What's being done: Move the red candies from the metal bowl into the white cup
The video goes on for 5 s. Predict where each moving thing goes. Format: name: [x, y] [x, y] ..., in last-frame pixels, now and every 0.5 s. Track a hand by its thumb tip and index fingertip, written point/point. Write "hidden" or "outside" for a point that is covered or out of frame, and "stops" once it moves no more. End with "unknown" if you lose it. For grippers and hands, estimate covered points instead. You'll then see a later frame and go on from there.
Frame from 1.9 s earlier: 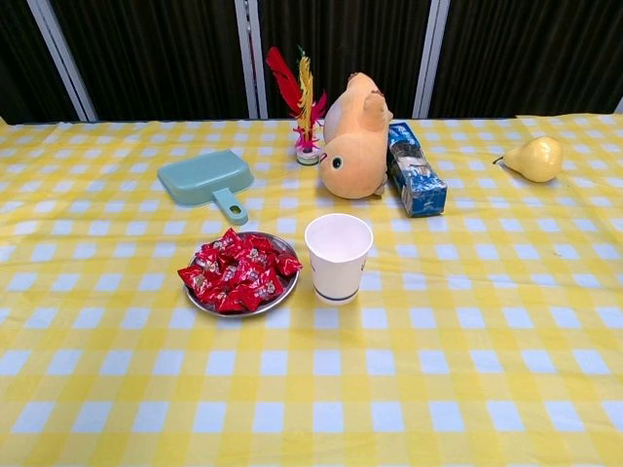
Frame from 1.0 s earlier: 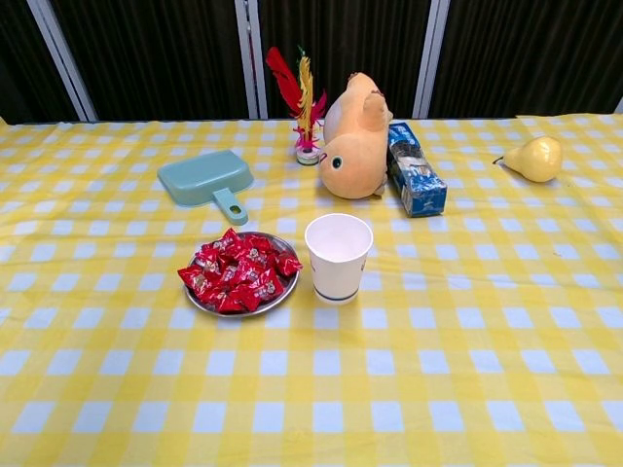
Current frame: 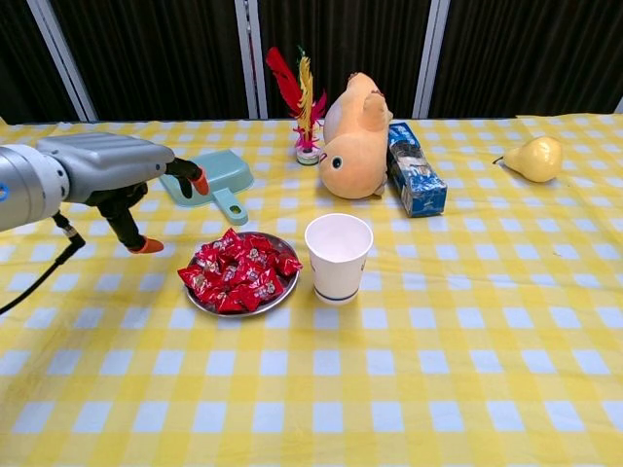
red wrapped candy: [249, 270] [249, 270] [252, 272] [248, 265] [268, 210] [316, 191] [352, 241] [353, 251] stops
red wrapped candy: [253, 255] [253, 255] [249, 258] [239, 254] [255, 196] [301, 175] [348, 210] hidden hidden hidden hidden
red wrapped candy: [227, 244] [227, 244] [227, 250] [225, 246] [238, 191] [285, 173] [341, 199] hidden hidden hidden hidden
red wrapped candy: [232, 299] [232, 299] [237, 297] [240, 286] stops
red wrapped candy: [263, 247] [263, 247] [269, 258] [281, 259] stops
five-fingered robot hand: [162, 247]/[205, 193] [212, 277]/[251, 225] [233, 286]/[264, 250] [232, 275]/[248, 247] [250, 221]/[266, 192] [297, 205]/[317, 175] [341, 233]/[361, 197] [347, 237]/[361, 212] [288, 238]/[314, 196] [223, 257]/[261, 202] [234, 288]/[274, 237]

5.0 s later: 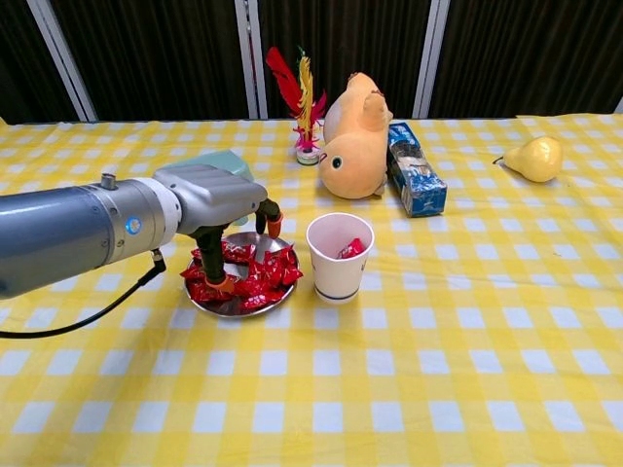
red wrapped candy: [243, 287] [244, 287] [232, 279] [237, 230] [274, 195] [323, 217] [328, 222] [335, 251] [339, 259] stops
red wrapped candy: [279, 260] [279, 269] [266, 264] stops
red wrapped candy: [261, 300] [256, 303] [245, 304] [243, 302] stops
red wrapped candy: [261, 272] [259, 274] [252, 285] [254, 281] stops
red wrapped candy: [272, 276] [269, 282] [271, 289] stops
five-fingered robot hand: [234, 288]/[274, 237] [236, 306]/[274, 262] [235, 286]/[241, 271] [245, 237]/[246, 226] [285, 202]/[285, 193] [349, 223]/[355, 209] [349, 216]/[377, 167] [317, 204]/[351, 142] [320, 220]/[355, 159] [227, 270]/[269, 217] [229, 291]/[269, 239]

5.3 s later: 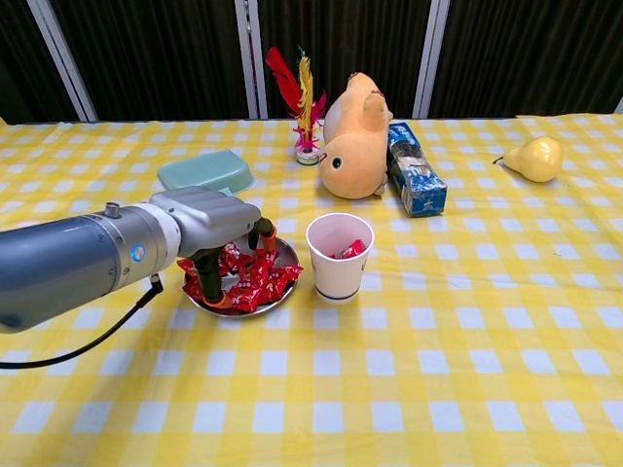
red wrapped candy: [264, 263] [256, 276] [245, 254] [240, 210] [304, 189] [357, 201] [372, 219] [368, 234] [370, 306] [386, 392] [386, 392]
red wrapped candy: [245, 298] [235, 283] [213, 267] [204, 223] [264, 201] [317, 214] [335, 232] [336, 237] [333, 239] [330, 240] [328, 241]
red wrapped candy: [253, 278] [249, 283] [240, 268] [235, 224] [298, 203] [353, 214] [363, 234] [351, 243] [345, 246] [343, 252] hidden
five-fingered robot hand: [231, 304]/[270, 253] [242, 296]/[256, 271] [236, 275]/[248, 251] [233, 232]/[243, 207] [292, 211]/[308, 185] [345, 224]/[360, 195] [360, 240]/[373, 210] [351, 237]/[361, 215] [332, 235]/[343, 219] [348, 232]/[374, 195] [365, 275]/[419, 226]

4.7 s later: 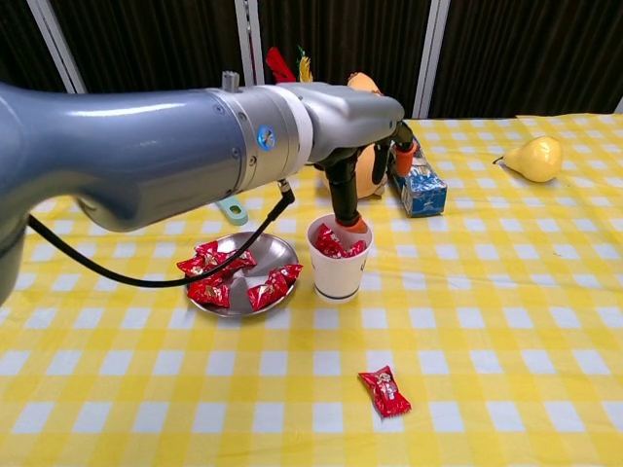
red wrapped candy: [386, 392] [386, 392] [386, 392] [386, 392] [395, 394] [401, 363] [408, 306] [362, 240] [346, 232] stops
five-fingered robot hand: [366, 229]/[402, 175] [365, 298]/[428, 251] [363, 347]/[417, 310] [360, 383]/[408, 352] [374, 392]/[403, 373] [384, 361]/[403, 346] [393, 306]/[408, 290] [347, 241]/[361, 226] [325, 238]/[351, 207] [277, 212]/[309, 168] [212, 255]/[238, 217]

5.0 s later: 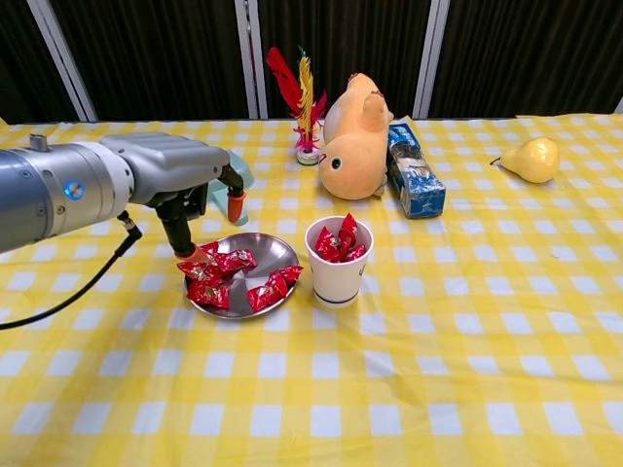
red wrapped candy: [265, 295] [265, 295] [268, 294] [271, 292] [274, 289] [268, 272] [254, 227] [270, 201] [327, 222] [342, 241] [343, 248]
red wrapped candy: [286, 276] [286, 276] [287, 277] [288, 278] [291, 278] [285, 262] [272, 218] [290, 192] [348, 214] [364, 228] [369, 236]
five-fingered robot hand: [207, 258]/[234, 221] [237, 284]/[257, 242] [259, 294]/[274, 254] [264, 299]/[276, 267] [269, 299]/[278, 272] [263, 284]/[272, 258] [249, 239]/[259, 214] [265, 212]/[276, 186] [323, 234]/[333, 207] [332, 248]/[338, 227] [332, 243]/[342, 222]

